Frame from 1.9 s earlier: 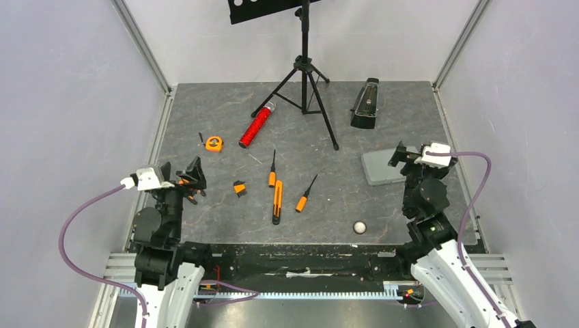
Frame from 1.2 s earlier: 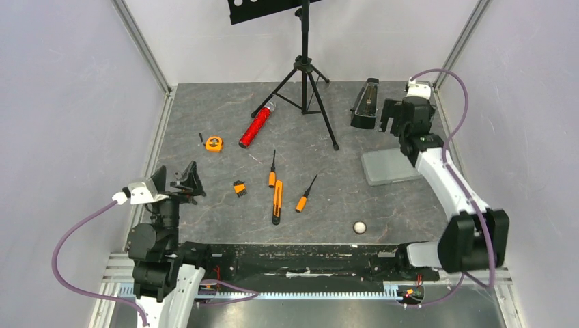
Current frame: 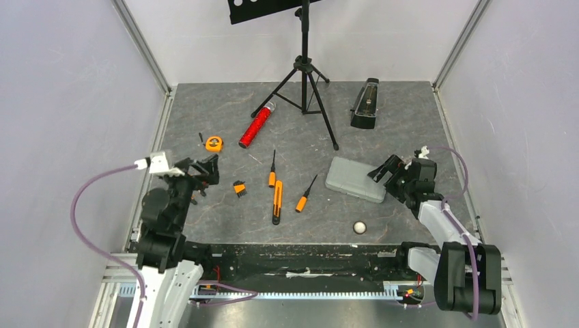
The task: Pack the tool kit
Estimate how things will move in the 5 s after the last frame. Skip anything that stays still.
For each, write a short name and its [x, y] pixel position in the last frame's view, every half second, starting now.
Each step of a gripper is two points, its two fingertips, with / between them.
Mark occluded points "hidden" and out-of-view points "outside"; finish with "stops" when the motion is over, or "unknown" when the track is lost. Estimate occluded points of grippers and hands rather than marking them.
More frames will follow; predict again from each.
robot's left gripper: [191, 157]/[215, 153] [273, 169]/[291, 163] [308, 178]/[322, 171] [316, 177]/[328, 171] [322, 173]/[334, 167] [327, 152]/[340, 145] [323, 176]/[337, 170] [328, 182]/[340, 176] [326, 175]/[340, 168] [320, 174]/[336, 166] [321, 174]/[336, 166]
robot's right gripper: [369, 174]/[386, 187] [357, 179]/[377, 186] [355, 178]/[375, 185] [355, 148]/[377, 151] [348, 167]/[368, 167] [347, 177]/[366, 178] [351, 182]/[370, 184] [351, 184]/[364, 187] [357, 185]/[365, 189] [360, 186]/[365, 190] [351, 177]/[370, 181]

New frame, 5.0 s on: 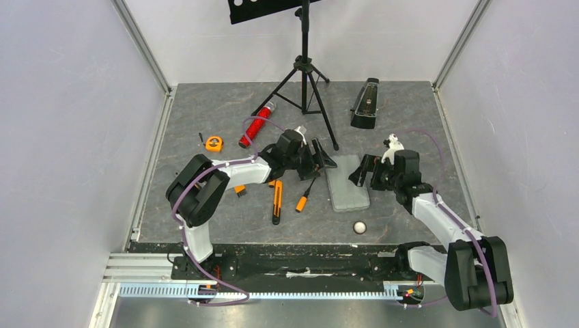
gray plastic tool case: [347, 183] [347, 183] [347, 183] [347, 183] [348, 183] [349, 184] [350, 183] [350, 183] [350, 183] [346, 182] [333, 176]
robot's left gripper: [321, 174]/[336, 166] [323, 174]/[336, 166] [323, 174]/[336, 166] [323, 178]/[335, 171] [324, 184]/[335, 177] [324, 187]/[337, 179] [327, 188]/[342, 178] [330, 186]/[345, 175] [335, 183]/[341, 176] [330, 182]/[338, 176] [320, 171]/[331, 168]
robot's right gripper: [351, 176]/[371, 179] [343, 188]/[366, 183] [343, 188]/[366, 183] [351, 174]/[368, 176] [357, 180]/[366, 185] [361, 183]/[366, 187] [363, 184]/[367, 187] [364, 184]/[367, 188] [365, 184]/[367, 188] [362, 183]/[366, 187] [359, 177]/[373, 181]

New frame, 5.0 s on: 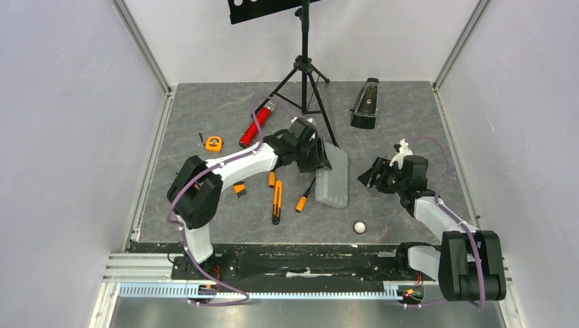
gray plastic tool case: [332, 176] [328, 180] [329, 180] [333, 182] [338, 184] stops
robot's left gripper: [319, 170]/[330, 168] [318, 171]/[331, 171] [321, 171]/[334, 172] [324, 173]/[336, 174] [335, 174]/[349, 175] [332, 178]/[344, 178] [318, 170]/[336, 168] [313, 175]/[325, 172] [318, 180]/[328, 177] [325, 184]/[333, 182] [330, 174]/[338, 173]
robot's right gripper: [359, 177]/[372, 181] [344, 181]/[354, 182] [340, 186]/[346, 188] [344, 191]/[348, 193] [344, 190]/[347, 192] [345, 187]/[349, 189] [352, 174]/[362, 177] [349, 161]/[364, 164] [339, 175]/[357, 180] [344, 175]/[354, 179] [343, 174]/[349, 178]

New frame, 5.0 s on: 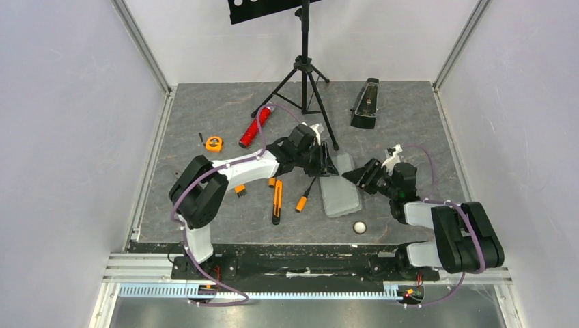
robot's left gripper: [331, 175]/[337, 174] [331, 181]/[333, 181] [330, 180]/[332, 180] [331, 180]/[332, 180] [331, 179]/[331, 178] [331, 178]/[332, 178] [331, 178]/[332, 178] [331, 178]/[332, 178] [331, 178]/[332, 178] [331, 178]/[332, 178] [314, 173]/[325, 171]
robot's right gripper: [344, 174]/[350, 178] [349, 179]/[362, 182] [358, 180]/[366, 181] [359, 180]/[365, 180] [381, 189]/[383, 189] [369, 176]/[377, 177] [361, 182]/[364, 182] [364, 181]/[364, 181] [365, 183]/[368, 184] [361, 184]/[361, 184] [365, 166]/[365, 166]

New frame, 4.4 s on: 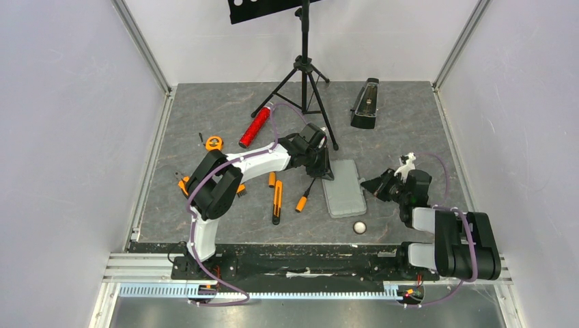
gray plastic tool case: [345, 188] [343, 182] [341, 176] [345, 174] [349, 177] stops
small roll of electrical tape: [359, 227] [359, 227] [359, 227] [359, 227] [359, 227] [359, 227] [359, 227] [359, 227] [359, 227] [354, 216] [328, 170]
robot's left gripper: [331, 178]/[332, 178] [317, 174]/[326, 173] [312, 171]/[328, 166] [315, 173]/[328, 168] [309, 173]/[324, 168] [297, 165]/[311, 162] [250, 135]/[272, 132] [229, 143]/[254, 142] [229, 143]/[254, 141] [237, 143]/[260, 142] [274, 148]/[291, 146]
robot's right gripper: [361, 183]/[362, 183] [364, 169]/[365, 169] [363, 150]/[363, 150] [379, 159]/[379, 159] [388, 175]/[390, 175] [386, 164]/[397, 167] [356, 190]/[374, 189] [356, 223]/[371, 220] [361, 226]/[370, 224] [359, 216]/[359, 216] [330, 165]/[330, 165]

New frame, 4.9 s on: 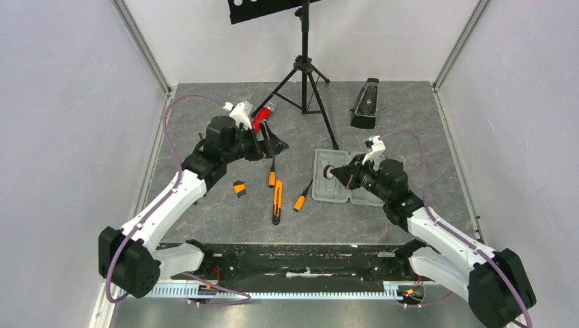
small roll of electrical tape: [328, 171] [323, 165] [318, 158] [314, 155] [314, 158] [313, 160] [312, 160] [302, 157] hidden hidden [318, 217]
robot's left gripper: [270, 148]/[287, 145] [302, 144]/[313, 150] [304, 138]/[311, 159] [313, 149]/[317, 178] [313, 145]/[318, 173] [316, 149]/[319, 171] [315, 152]/[317, 166] [300, 150]/[307, 161] [316, 204]/[320, 215] [314, 211]/[319, 224] [314, 194]/[324, 214]
robot's right gripper: [332, 170]/[332, 170] [316, 152]/[316, 152] [315, 150]/[315, 150] [313, 152]/[313, 152] [312, 155]/[312, 155] [311, 157]/[311, 157] [312, 157]/[311, 154] [339, 144]/[344, 141] [357, 156]/[370, 156] [365, 161]/[380, 160] [354, 164]/[371, 160]

